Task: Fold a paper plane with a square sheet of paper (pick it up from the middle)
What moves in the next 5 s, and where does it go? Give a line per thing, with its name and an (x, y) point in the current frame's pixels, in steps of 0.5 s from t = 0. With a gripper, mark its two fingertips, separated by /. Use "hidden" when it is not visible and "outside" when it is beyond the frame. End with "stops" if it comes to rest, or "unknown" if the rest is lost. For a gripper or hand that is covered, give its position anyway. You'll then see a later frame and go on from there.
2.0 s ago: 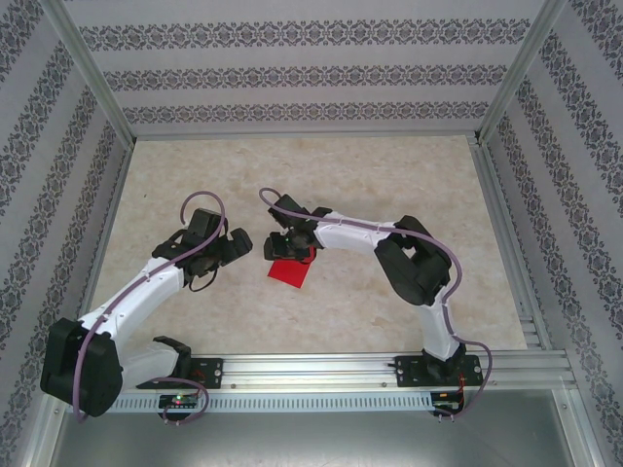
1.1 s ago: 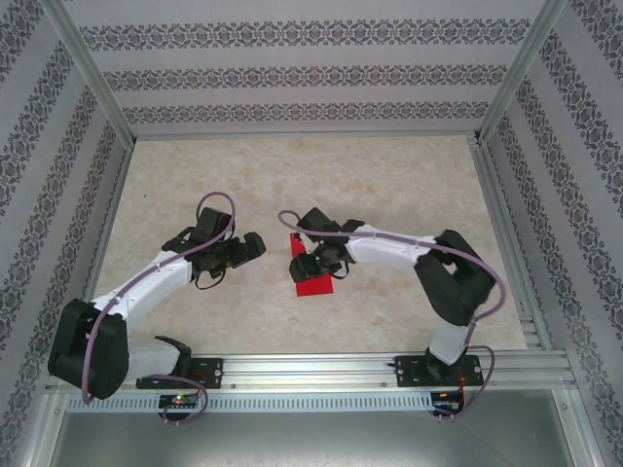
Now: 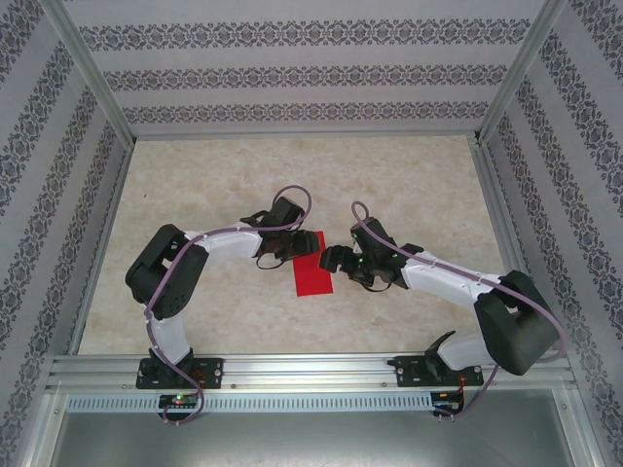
robot's right gripper: (322, 265)/(346, 275) (320, 275)/(340, 285) (315, 280)/(334, 289) (311, 279)/(326, 288) (305, 271)/(319, 280) (310, 268)/(321, 277) (321, 275)/(326, 278) (323, 274)/(324, 274) (315, 266)/(315, 266) (311, 265)/(311, 265) (310, 263)/(310, 263)

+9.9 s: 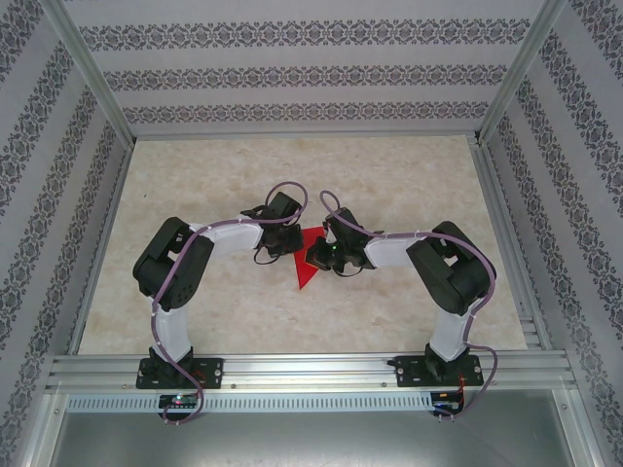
robot's left gripper: (295, 248)/(297, 248) (295, 248)/(298, 247) (274, 245)/(279, 243) (288, 254)/(290, 253) (296, 260)/(297, 260) stops
robot's right gripper: (306, 262)/(306, 262) (305, 261)/(307, 263) (298, 256)/(307, 262) (300, 258)/(307, 261) (306, 261)/(306, 262) (306, 261)/(306, 262) (307, 261)/(307, 261) (308, 276)/(308, 276) (303, 277)/(303, 277) (303, 281)/(304, 281) (304, 282)/(304, 282)

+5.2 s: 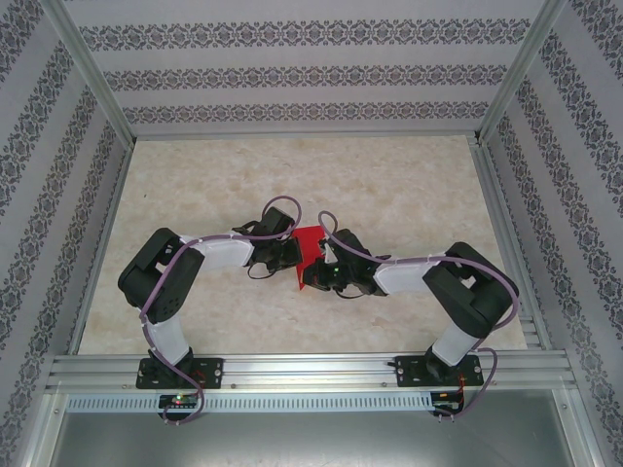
robot's left gripper: (297, 262)/(297, 262) (297, 262)/(297, 261) (297, 262)/(297, 262) (297, 261)/(297, 261) (298, 261)/(298, 261) (291, 264)/(294, 263) (302, 280)/(302, 280) stops
robot's right gripper: (301, 281)/(302, 281) (301, 288)/(301, 288) (300, 287)/(300, 287) (308, 267)/(308, 267) (310, 274)/(310, 274) (310, 273)/(310, 273) (310, 273)/(310, 273) (311, 272)/(311, 272) (312, 258)/(313, 258) (314, 265)/(315, 265) (329, 253)/(329, 253)

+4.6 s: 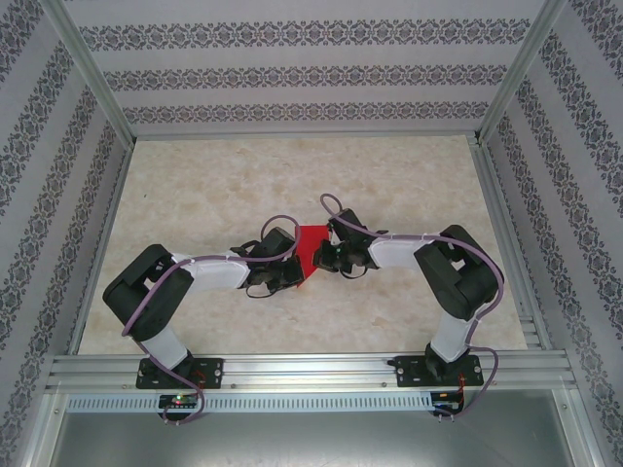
robot's left gripper: (299, 280)/(300, 280) (299, 280)/(299, 280) (299, 280)/(299, 280) (299, 280)/(299, 280) (299, 280)/(299, 280) (299, 280)/(299, 280) (301, 277)/(301, 277) (303, 278)/(303, 278) (296, 291)/(296, 291) (287, 284)/(287, 284) (311, 270)/(311, 270)
robot's right gripper: (315, 264)/(315, 264) (331, 250)/(332, 250) (306, 263)/(306, 263) (311, 267)/(311, 267) (327, 245)/(327, 245) (309, 264)/(309, 264) (308, 265)/(308, 265) (307, 264)/(307, 264) (306, 265)/(306, 265) (315, 274)/(315, 274) (333, 247)/(345, 255)

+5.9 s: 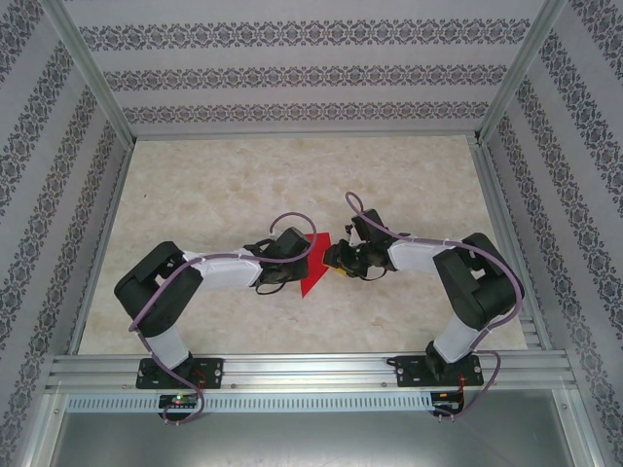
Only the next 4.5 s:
red folded paper: (314, 260) (315, 255) (316, 250) (317, 245) (320, 239) (320, 252) stops
robot's left gripper: (299, 270)/(299, 270) (299, 270)/(299, 270) (296, 269)/(297, 268) (274, 245)/(295, 243) (264, 240)/(289, 244) (275, 244)/(305, 260) (295, 254)/(312, 269) (306, 251)/(314, 259) (308, 256)/(311, 259) (306, 264)/(308, 265)
robot's right gripper: (324, 263)/(332, 268) (320, 263)/(326, 266) (326, 256)/(326, 256) (318, 241)/(318, 241) (325, 224)/(325, 224) (327, 243)/(327, 243) (325, 243)/(325, 243) (322, 247)/(322, 247) (318, 236)/(326, 248) (324, 240)/(334, 249)

